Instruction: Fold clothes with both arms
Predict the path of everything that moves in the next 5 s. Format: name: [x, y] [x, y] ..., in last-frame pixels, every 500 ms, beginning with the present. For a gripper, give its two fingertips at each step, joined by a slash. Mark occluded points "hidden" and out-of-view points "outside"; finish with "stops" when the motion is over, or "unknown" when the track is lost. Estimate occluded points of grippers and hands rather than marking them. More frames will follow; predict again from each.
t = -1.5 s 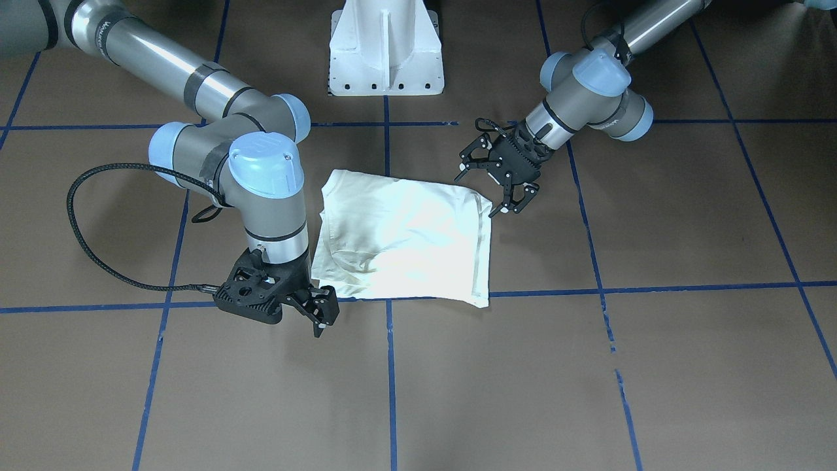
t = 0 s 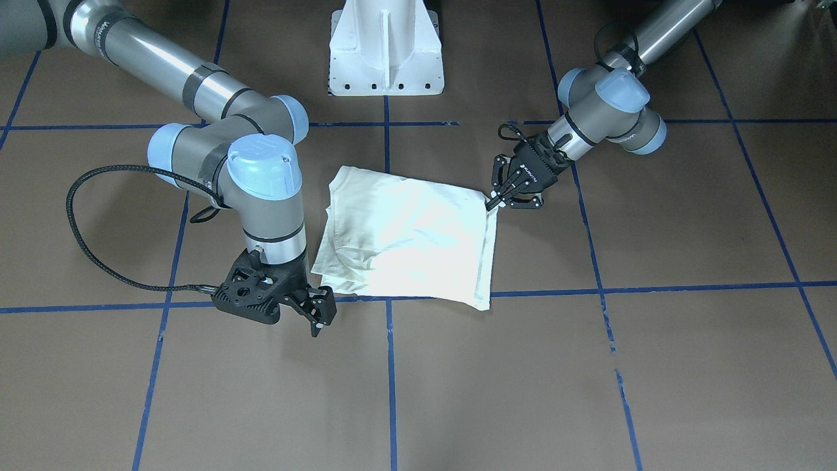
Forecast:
robot's left gripper: [486, 210]/[486, 210] [484, 208]/[484, 208] [472, 199]/[472, 199] [466, 190]/[465, 188] [510, 219]/[483, 189] [475, 224]/[439, 199] [458, 238]/[425, 225] [464, 253]/[434, 246] [472, 262]/[443, 257] stops

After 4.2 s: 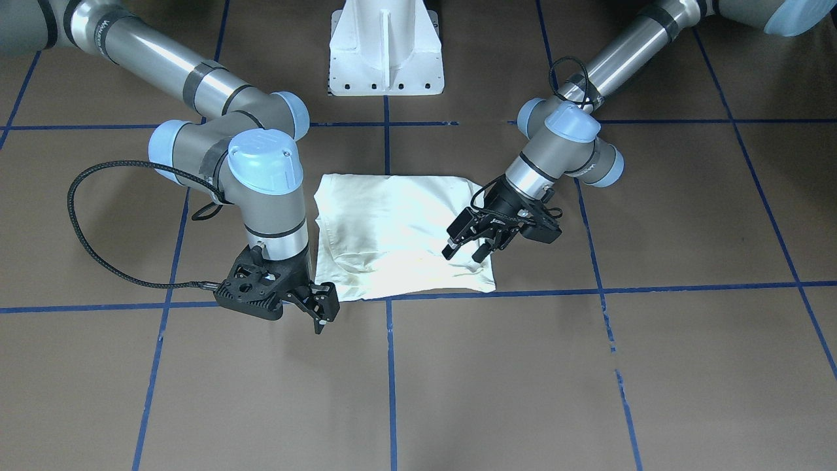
robot's left gripper: [473, 263]/[445, 258] [470, 261]/[441, 255] [463, 266]/[433, 259] [468, 276]/[437, 272] [476, 281]/[446, 280] [484, 286]/[451, 281] [533, 291]/[496, 277] [549, 293]/[511, 276] stops
robot's right gripper: [319, 330]/[269, 316] [318, 330]/[269, 316] [318, 330]/[269, 316] [317, 330]/[268, 316] [316, 330]/[267, 316] [322, 328]/[272, 315] [349, 303]/[300, 293] [380, 262]/[332, 258] [393, 244]/[346, 244] [408, 239]/[362, 240] [398, 267]/[352, 264]

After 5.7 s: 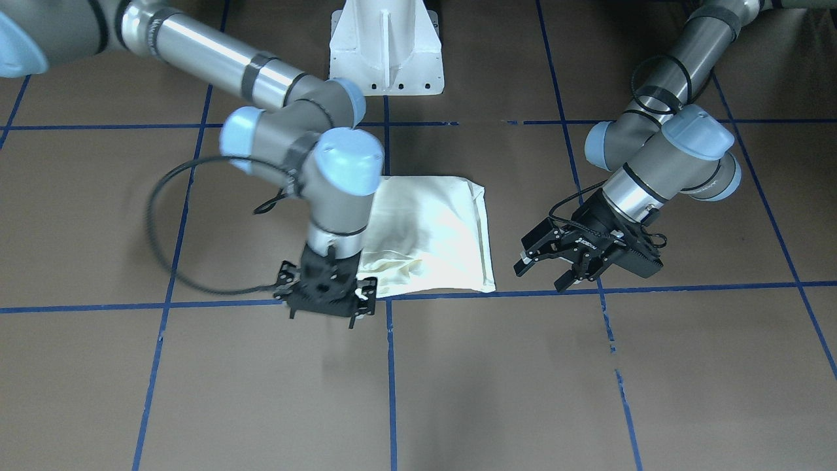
robot's left gripper: [554, 290]/[516, 274] [611, 312]/[563, 295] [794, 330]/[722, 304] outside outside outside outside outside outside outside outside
robot's right gripper: [348, 325]/[294, 316] [211, 324]/[142, 326] [1, 295]/outside outside outside outside outside outside stops

